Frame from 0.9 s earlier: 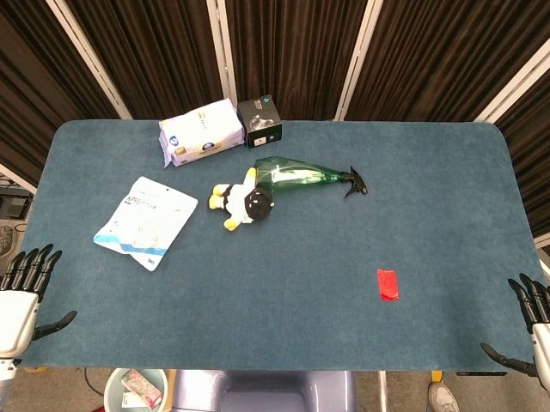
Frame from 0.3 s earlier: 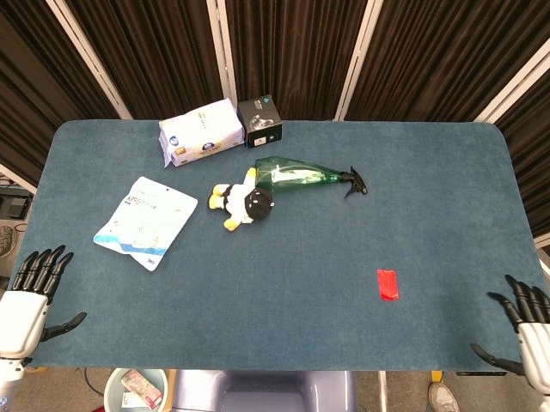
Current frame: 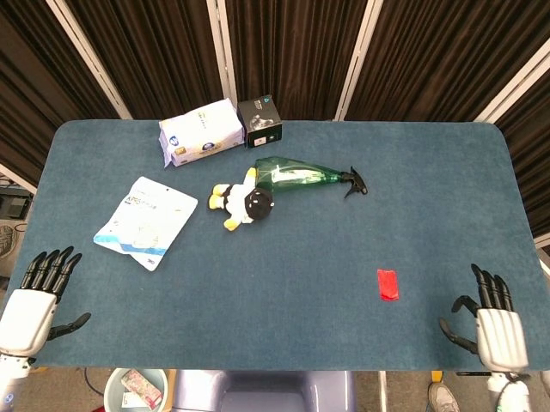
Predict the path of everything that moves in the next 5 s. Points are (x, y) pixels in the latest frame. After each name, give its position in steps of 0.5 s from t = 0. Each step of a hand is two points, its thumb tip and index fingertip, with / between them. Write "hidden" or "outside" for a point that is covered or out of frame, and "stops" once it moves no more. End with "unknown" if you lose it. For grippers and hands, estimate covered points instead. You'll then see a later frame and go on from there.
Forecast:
red tape strip: (388, 285) (388, 285) (388, 285) (388, 285) (388, 285) (388, 285) (388, 285) (388, 285) (407, 285) (454, 288) (500, 290)
left robot hand: (89, 314)/(81, 254) (93, 312)/(86, 253) (92, 309)/(84, 249) (91, 303)/(81, 244) (91, 298)/(80, 240) stops
right robot hand: (441, 319)/(453, 311) (405, 316)/(415, 309) (391, 316)/(401, 306) (387, 311)/(396, 299) (384, 304)/(393, 292) (382, 299)/(390, 290) (382, 295)/(391, 294) (383, 293)/(393, 296) (401, 292)/(410, 296) (445, 294)/(453, 298) (488, 296)/(495, 300)

